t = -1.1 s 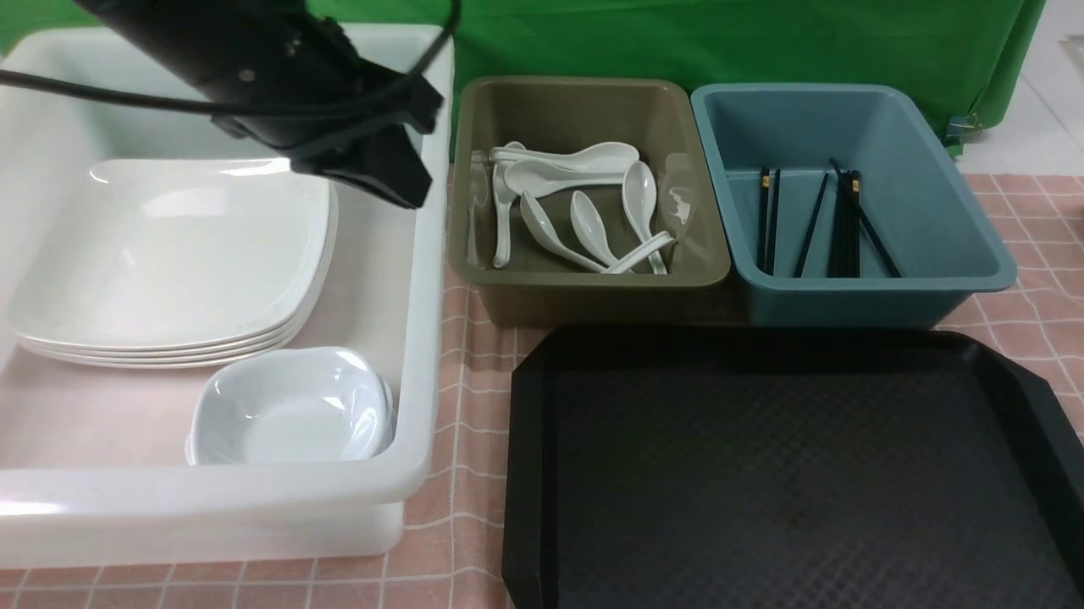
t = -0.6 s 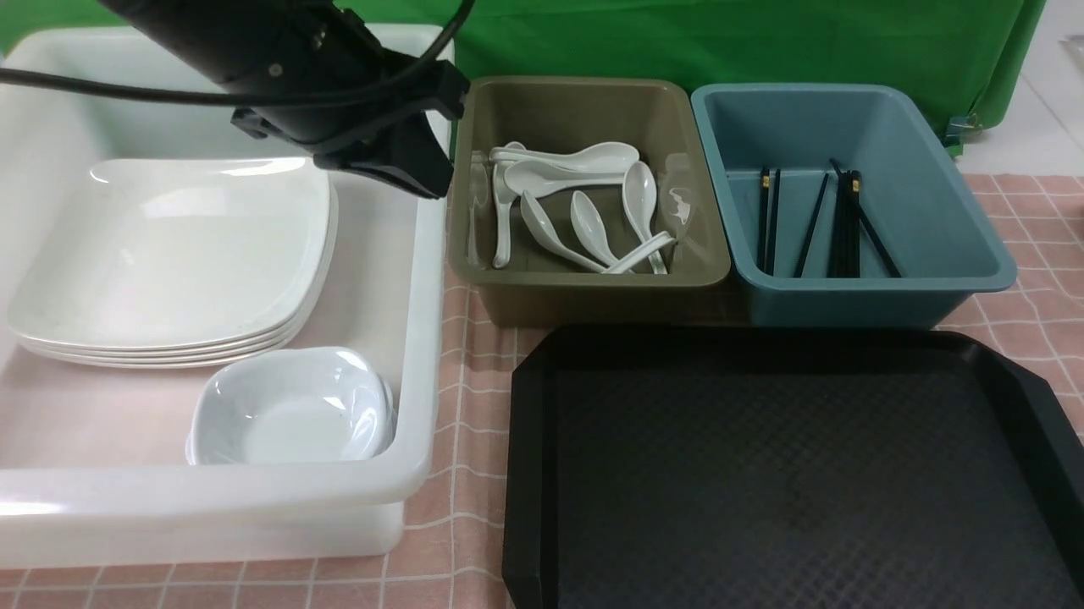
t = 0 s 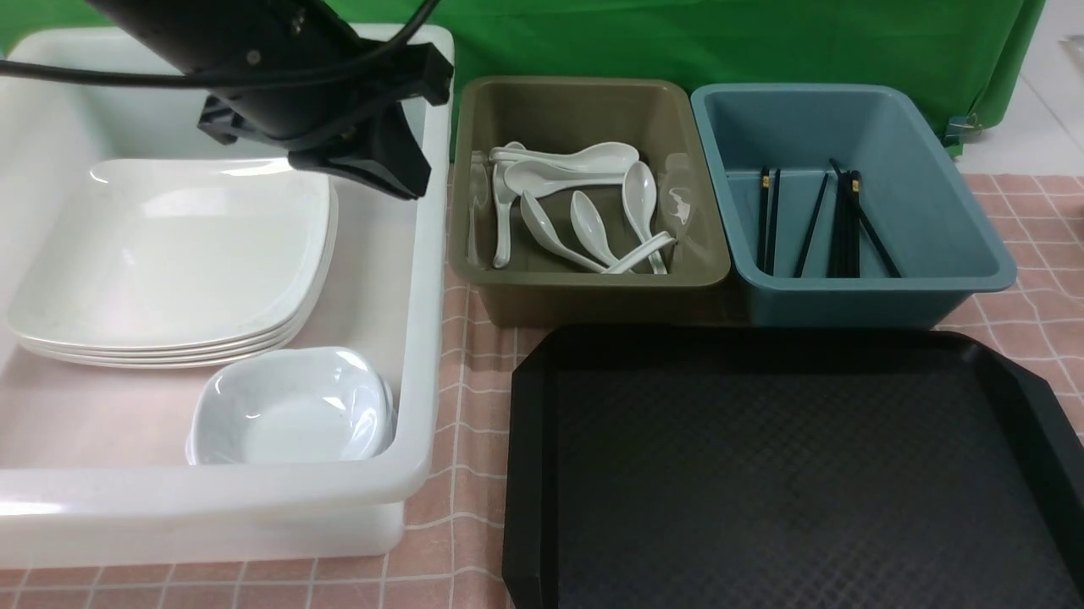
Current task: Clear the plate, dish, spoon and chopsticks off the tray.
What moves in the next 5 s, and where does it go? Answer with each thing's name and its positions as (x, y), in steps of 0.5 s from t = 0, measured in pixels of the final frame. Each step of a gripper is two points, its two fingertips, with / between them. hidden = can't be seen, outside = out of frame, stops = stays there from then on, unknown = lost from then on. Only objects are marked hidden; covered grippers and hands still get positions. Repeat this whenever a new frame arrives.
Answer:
robot's left gripper: (415, 179)/(416, 179) (384, 205)/(386, 205) (378, 208)/(385, 208) (368, 196)/(377, 196) (342, 164)/(354, 165) (244, 200)/(259, 204) (125, 371)/(134, 374) (107, 388)/(108, 388) (111, 432)/(112, 432) outside (23, 534)/(24, 534)

